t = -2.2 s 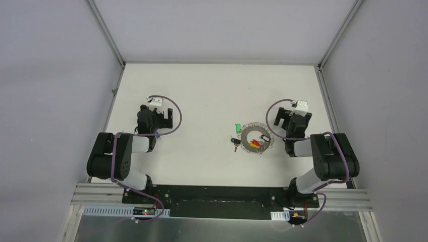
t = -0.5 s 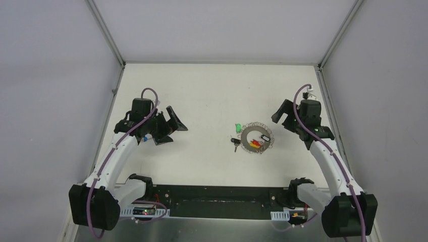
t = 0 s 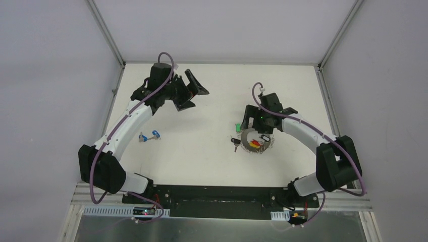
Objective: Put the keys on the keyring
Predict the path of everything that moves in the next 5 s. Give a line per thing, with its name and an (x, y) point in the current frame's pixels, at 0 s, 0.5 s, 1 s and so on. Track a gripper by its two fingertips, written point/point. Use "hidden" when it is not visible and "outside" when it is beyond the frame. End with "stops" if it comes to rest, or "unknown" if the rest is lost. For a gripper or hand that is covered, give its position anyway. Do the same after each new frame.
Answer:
metal keyring disc with tagged keys: (255, 138) (253, 139) (245, 141) (236, 142) (236, 142) (226, 139) stops
robot's left gripper: (196, 103)/(209, 92) (199, 105)/(212, 93) (195, 105)/(209, 94) (202, 113)/(216, 104) (204, 111)/(219, 103) (198, 99)/(214, 92) (196, 103)/(212, 96) (197, 110)/(210, 103) stops
robot's right gripper: (241, 128)/(258, 131) (230, 135)/(246, 136) (213, 142)/(228, 142) (242, 133)/(257, 140) (245, 142)/(257, 153) (230, 133)/(244, 140) (251, 132)/(266, 141) (244, 143)/(257, 150) (226, 144)/(237, 145) (219, 148)/(227, 147) (219, 152)/(226, 152)

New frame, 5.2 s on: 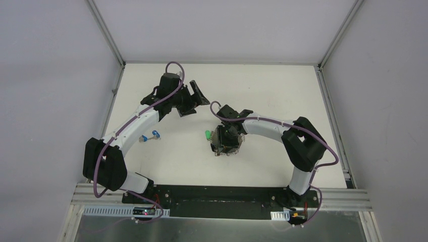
metal keyring disc with tagged keys: (227, 139) (227, 139) (228, 139) (230, 140) (235, 141) (239, 143) (229, 139) (226, 144) (228, 144) (219, 152) (218, 157)
robot's left gripper: (197, 109)/(209, 101) (197, 109)/(209, 101) (197, 109)/(209, 101) (197, 109)/(209, 101) (197, 110)/(210, 101) (198, 108)/(211, 100) (196, 100)/(208, 97) (198, 114)/(205, 122) (204, 116)/(207, 132) (203, 122)/(206, 137) (206, 131)/(208, 145)
robot's right gripper: (219, 152)/(225, 152) (223, 153)/(228, 152) (224, 153)/(226, 153) (233, 151)/(233, 151) (241, 138)/(241, 138) (242, 129)/(242, 129) (232, 125)/(232, 125) (231, 133)/(231, 133) (232, 130)/(232, 130) (224, 151)/(224, 151) (221, 154)/(221, 154)

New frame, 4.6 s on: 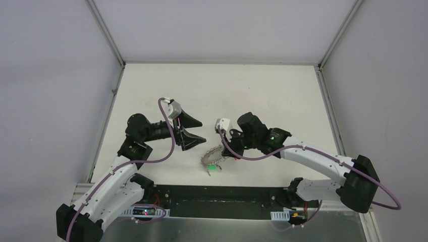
metal keyring disc with tagged keys: (215, 156) (219, 157) (229, 162) (228, 162) (224, 160) (224, 156) stops
robot's left gripper: (203, 123)/(206, 138) (208, 134)/(210, 147) (219, 143)/(220, 152) (226, 147)/(226, 151) (228, 149)/(228, 149) (226, 144)/(226, 144) stops
robot's right gripper: (222, 154)/(222, 154) (224, 151)/(224, 151) (227, 148)/(227, 148) (226, 148)/(226, 148) (226, 148)/(226, 148) (227, 146)/(235, 132) (231, 141)/(237, 135) (228, 148)/(229, 144) (227, 156)/(228, 151) (226, 148)/(229, 144) (224, 157)/(224, 155)

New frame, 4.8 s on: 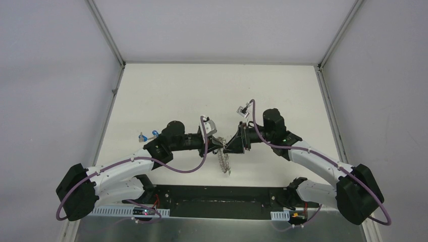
metal keyring disc with tagged keys: (223, 155) (221, 156) (221, 157) (221, 160) (219, 162) (220, 162) (222, 164) (218, 164) (218, 164) (216, 164) (213, 155)
robot's left gripper: (224, 144)/(224, 144) (223, 145)/(223, 146) (222, 146)/(222, 146) (221, 149)/(221, 149) (218, 153)/(218, 153) (224, 151)/(224, 151) (222, 154)/(222, 154) (221, 154)/(221, 154) (220, 154)/(220, 154) (218, 153)/(218, 153) (213, 147)/(213, 147)
robot's right gripper: (223, 151)/(224, 147) (228, 162)/(228, 156) (229, 150)/(231, 142) (229, 153)/(229, 143) (227, 155)/(227, 145) (226, 153)/(227, 145) (224, 154)/(224, 148) (220, 155)/(220, 151) (218, 153)/(218, 153) (219, 159)/(220, 139) (219, 154)/(224, 134)

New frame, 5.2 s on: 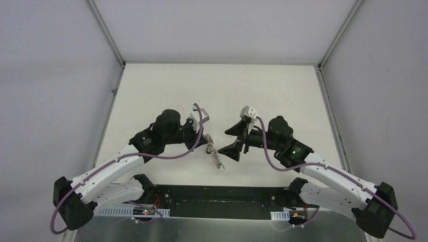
metal keyring disc with tagged keys: (213, 150) (187, 129) (154, 106) (140, 104) (139, 102) (133, 100) (134, 106) (147, 113) (163, 118) (177, 131) (209, 143)
key with blue tag: hidden (154, 136) (154, 136) (154, 136) hidden hidden hidden hidden hidden (248, 161) (249, 162)
robot's left gripper: (209, 140)/(209, 140) (181, 117)/(181, 117) (146, 95)/(146, 95) (125, 84)/(125, 84) (123, 87)/(123, 87) (120, 84)/(120, 84) (122, 86)/(122, 86) (133, 93)/(133, 93) (156, 104)/(156, 104) (173, 115)/(173, 115) (206, 131)/(206, 131)
robot's right gripper: (218, 150)/(224, 133) (212, 144)/(222, 132) (189, 144)/(200, 138) (162, 148)/(170, 141) (157, 145)/(164, 138) (156, 139)/(159, 135) (160, 138)/(160, 138) (183, 140)/(183, 140) (225, 149)/(225, 149) (242, 148)/(247, 147) (246, 147)/(255, 147)

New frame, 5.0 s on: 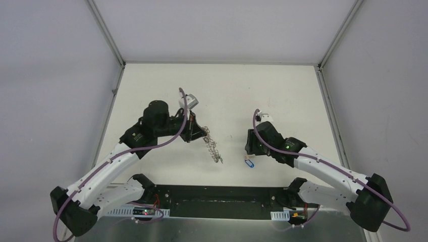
metal keyring disc with tagged keys: (211, 144) (215, 150) (215, 157) (213, 164) (206, 169) stops
key with blue tag: (249, 162) (249, 162) (249, 162) (249, 162) (249, 162) (249, 162) (249, 162) (248, 162) (246, 161) (247, 152) (250, 135)
robot's left gripper: (207, 132)/(207, 132) (215, 139)/(216, 139) (214, 150)/(214, 150) (207, 154)/(207, 154) (212, 157)/(212, 157) stops
robot's right gripper: (246, 147)/(255, 147) (245, 152)/(252, 154) (246, 158)/(250, 159) (247, 160)/(252, 162) (248, 159)/(253, 161) (249, 156)/(253, 157) (250, 157)/(252, 157) (247, 156)/(249, 157) (246, 157)/(246, 157) (246, 146)/(246, 146) (253, 130)/(253, 130)

